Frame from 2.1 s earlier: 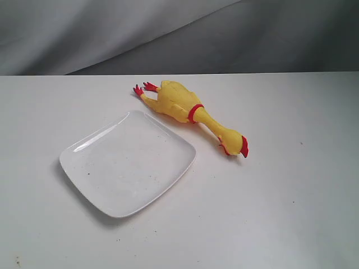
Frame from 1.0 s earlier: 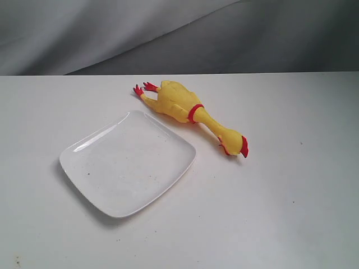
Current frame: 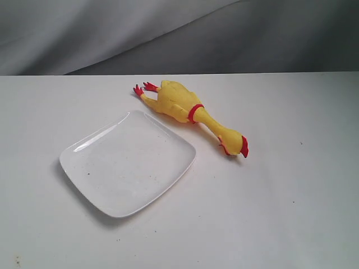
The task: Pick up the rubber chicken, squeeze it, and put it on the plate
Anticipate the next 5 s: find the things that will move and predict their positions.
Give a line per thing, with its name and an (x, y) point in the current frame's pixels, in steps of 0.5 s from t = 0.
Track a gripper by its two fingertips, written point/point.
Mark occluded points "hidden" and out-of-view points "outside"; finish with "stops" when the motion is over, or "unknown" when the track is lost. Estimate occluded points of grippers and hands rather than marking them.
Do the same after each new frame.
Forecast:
yellow rubber chicken: (189, 113) (189, 113) (189, 113) (187, 98) (185, 80) (183, 62) (197, 111) (192, 120) (188, 119) (185, 117) (181, 117)
robot's left gripper: outside outside outside outside outside outside outside outside outside outside outside/(24, 153)
robot's right gripper: outside outside (256, 70)/(260, 67) (205, 125)/(222, 110) (211, 136)/(223, 125) (210, 83)/(217, 77) (251, 127)/(256, 115) (252, 147)/(257, 134) (249, 146)/(254, 134) (246, 144)/(251, 133) (239, 145)/(245, 134)

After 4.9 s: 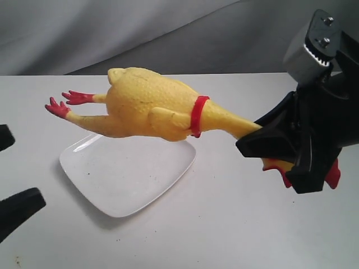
yellow rubber chicken: (182, 117) (178, 116) (181, 118) (179, 117) (177, 120) (175, 123) (176, 124) (177, 124) (175, 127) (177, 125) (177, 124)
robot's left gripper: outside/(12, 165) (72, 93)/(90, 150) (74, 57)/(89, 116) (84, 57)/(98, 125) (98, 57)/(109, 129) (110, 66)/(115, 115) (112, 67)/(117, 116) (111, 66)/(124, 117) (116, 73)/(131, 117) (113, 64)/(136, 132) (106, 74)/(125, 120)
robot's right gripper: (242, 146)/(247, 135) (238, 146)/(243, 135) (237, 146)/(243, 135) (235, 149)/(240, 140) (235, 153)/(239, 143) (232, 154)/(236, 144) (232, 153)/(236, 143) (234, 154)/(238, 144) (237, 152)/(242, 142) (235, 151)/(240, 141) (235, 150)/(240, 140)

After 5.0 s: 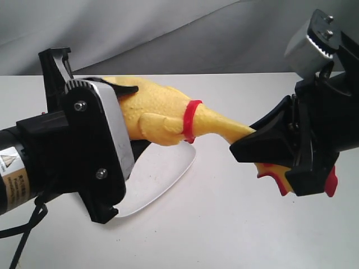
yellow rubber chicken: (177, 124) (178, 122) (177, 121) (177, 121) (177, 120) (181, 109) (189, 78) (147, 120) (141, 135) (142, 140) (142, 141)
robot's left gripper: (106, 74)/(125, 120) (109, 80)/(123, 115) (92, 63)/(117, 117) (98, 68)/(118, 112) (96, 68)/(117, 110) (64, 52)/(109, 124) outside/(55, 136) (15, 83)/(63, 146) (41, 127)/(41, 128) (37, 119)/(37, 119) outside
robot's right gripper: (235, 150)/(240, 140) (235, 150)/(240, 140) (235, 150)/(240, 140) (235, 150)/(239, 140) (234, 149)/(239, 140) (234, 148)/(239, 139) (217, 112)/(224, 107) (161, 136)/(167, 131) (167, 158)/(173, 153) (160, 155)/(178, 140) (204, 43)/(204, 43)

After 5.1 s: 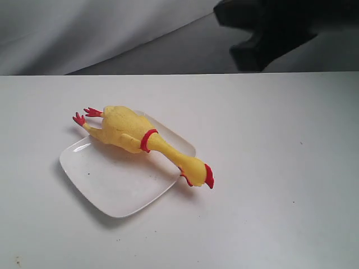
robot's right gripper: (221, 9)/(222, 9) outside outside outside stops

